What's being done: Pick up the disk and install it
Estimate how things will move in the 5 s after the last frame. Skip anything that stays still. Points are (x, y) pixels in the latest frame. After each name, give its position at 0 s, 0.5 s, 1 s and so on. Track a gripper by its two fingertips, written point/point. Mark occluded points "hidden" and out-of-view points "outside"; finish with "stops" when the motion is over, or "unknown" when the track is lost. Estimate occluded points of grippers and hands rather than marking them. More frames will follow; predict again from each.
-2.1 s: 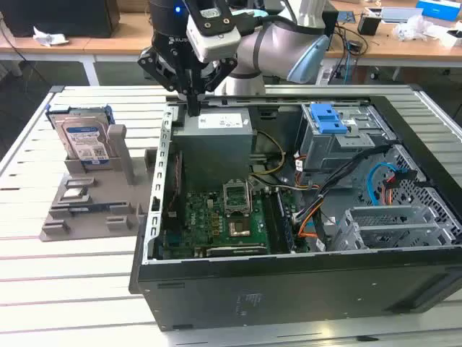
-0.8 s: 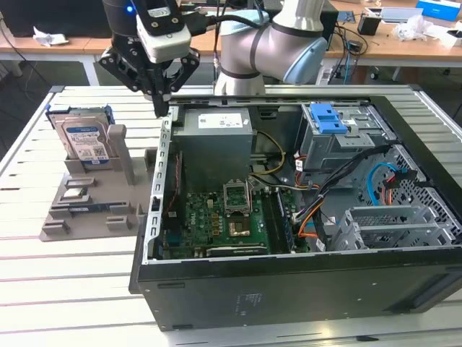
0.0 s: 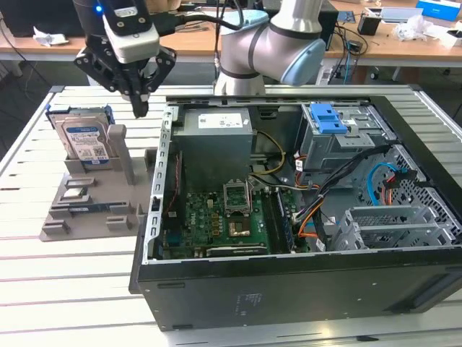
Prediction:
black robot gripper: (138, 116)/(144, 116) (127, 117)/(133, 116) (115, 117)/(121, 116) (103, 117)/(109, 116) (91, 117)/(97, 116) (79, 118)/(85, 116) (67, 118)/(73, 116) (58, 118)/(64, 117) (50, 119)/(56, 117) (42, 119)/(48, 117) (33, 119)/(39, 118)

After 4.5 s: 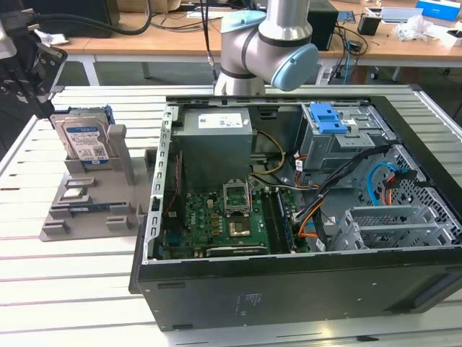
black robot gripper: (42, 119)/(48, 117) (33, 119)/(39, 118) (24, 120)/(30, 118) (16, 120)/(22, 118) (9, 118)/(15, 117) (1, 116)/(7, 115) (10, 108)/(16, 106) (16, 102)/(21, 101) stops

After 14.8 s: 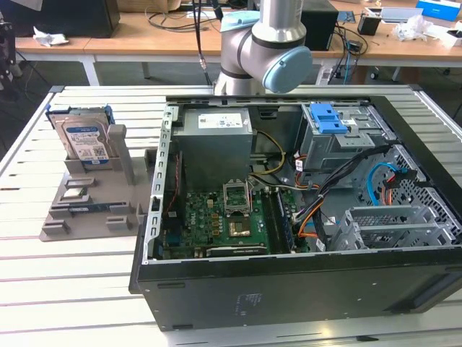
black robot gripper: (14, 98)/(12, 101) (17, 95)/(13, 101) (19, 91)/(13, 101) (22, 88)/(14, 101) (25, 85)/(14, 100) (32, 80)/(18, 100) (40, 78)/(24, 98) (48, 77)/(32, 94) (56, 76)/(44, 91) (62, 77)/(50, 92) (66, 77)/(55, 93)

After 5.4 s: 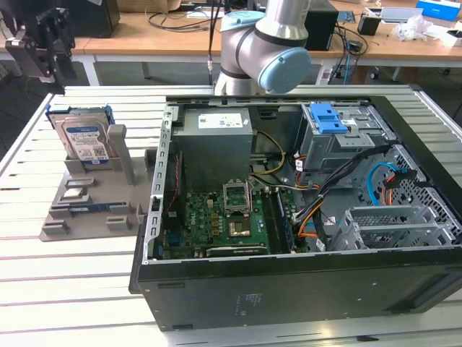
black robot gripper: (70, 77)/(58, 93) (74, 79)/(63, 95) (77, 82)/(67, 98) (75, 87)/(65, 103) (73, 92)/(64, 109) (72, 100)/(63, 116) (70, 107)/(61, 122) (71, 113)/(64, 127) (72, 118)/(65, 130) (72, 120)/(67, 131) (73, 122)/(68, 132)

